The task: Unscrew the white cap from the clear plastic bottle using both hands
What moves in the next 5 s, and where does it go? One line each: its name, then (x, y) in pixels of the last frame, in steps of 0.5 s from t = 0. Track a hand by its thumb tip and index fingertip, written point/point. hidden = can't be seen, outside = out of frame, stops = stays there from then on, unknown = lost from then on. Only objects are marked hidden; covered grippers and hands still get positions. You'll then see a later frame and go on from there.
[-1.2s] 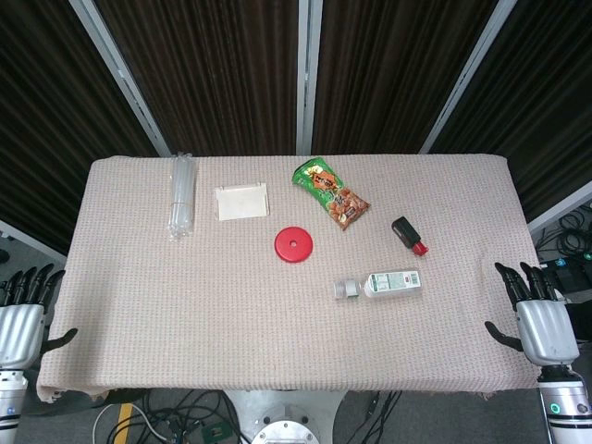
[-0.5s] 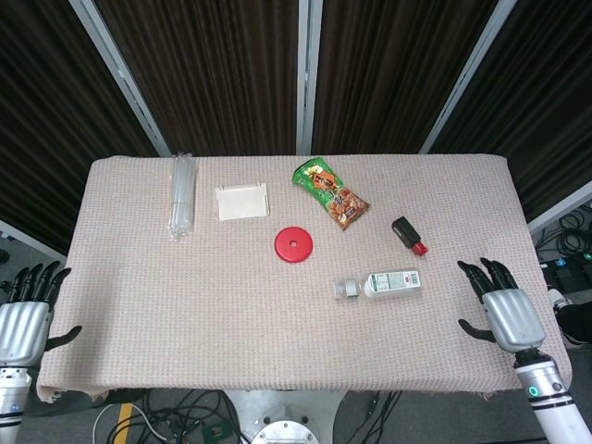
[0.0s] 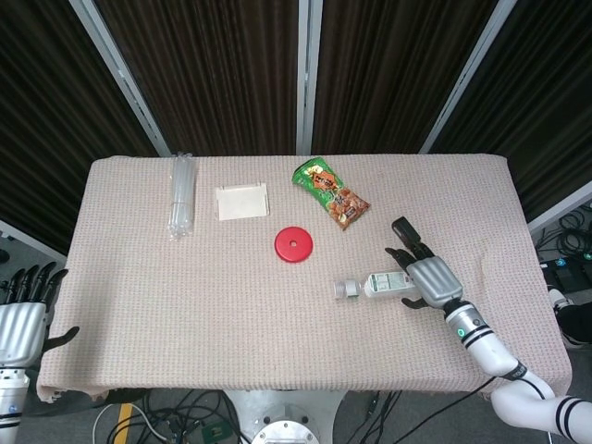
clear plastic bottle: (381, 284) (381, 283) (367, 283) (324, 290) (297, 288) (289, 288) (285, 288) stops
white bottle cap: (338, 290) (337, 288) (323, 284) (278, 293) (251, 291) (243, 290) (239, 291) stops
left hand: (79, 328)/(68, 270) (79, 327)/(68, 269) (100, 318)/(93, 261) (163, 301)/(165, 244) (214, 300)/(219, 242) (231, 301)/(239, 244) (239, 303)/(249, 246) stops
right hand: (402, 300)/(386, 249) (394, 299)/(381, 259) (377, 297)/(371, 269) (333, 305)/(326, 275) (307, 302)/(300, 271) (300, 302)/(293, 271) (297, 302)/(289, 272) stops

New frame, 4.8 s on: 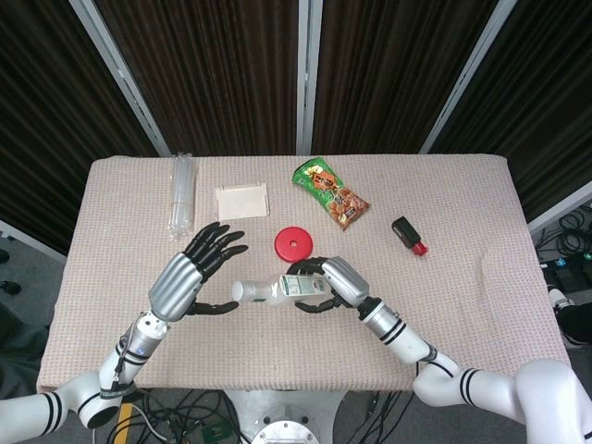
clear plastic bottle: (284, 289) (281, 290) (282, 290) (284, 288) (284, 288) (283, 289) (284, 289) (285, 287) (301, 281) (325, 277) (331, 289)
white bottle cap: (238, 291) (235, 292) (236, 293) (238, 290) (238, 291) (238, 291) (238, 290) (237, 289) (215, 279) (189, 298) (191, 299)
left hand: (238, 303)/(248, 247) (240, 306)/(251, 250) (241, 306)/(251, 250) (237, 310)/(247, 267) (238, 307)/(246, 275) (239, 303)/(247, 279) (239, 302)/(248, 281) (238, 300)/(246, 280) (217, 290)/(224, 271) (186, 308)/(197, 289) (178, 302)/(191, 256)
right hand: (295, 302)/(287, 273) (293, 303)/(285, 274) (294, 304)/(286, 275) (296, 303)/(289, 273) (296, 303)/(288, 273) (295, 303)/(288, 273) (296, 302)/(288, 273) (297, 302)/(289, 271) (313, 296)/(305, 267) (339, 290)/(331, 262) (344, 300)/(334, 273)

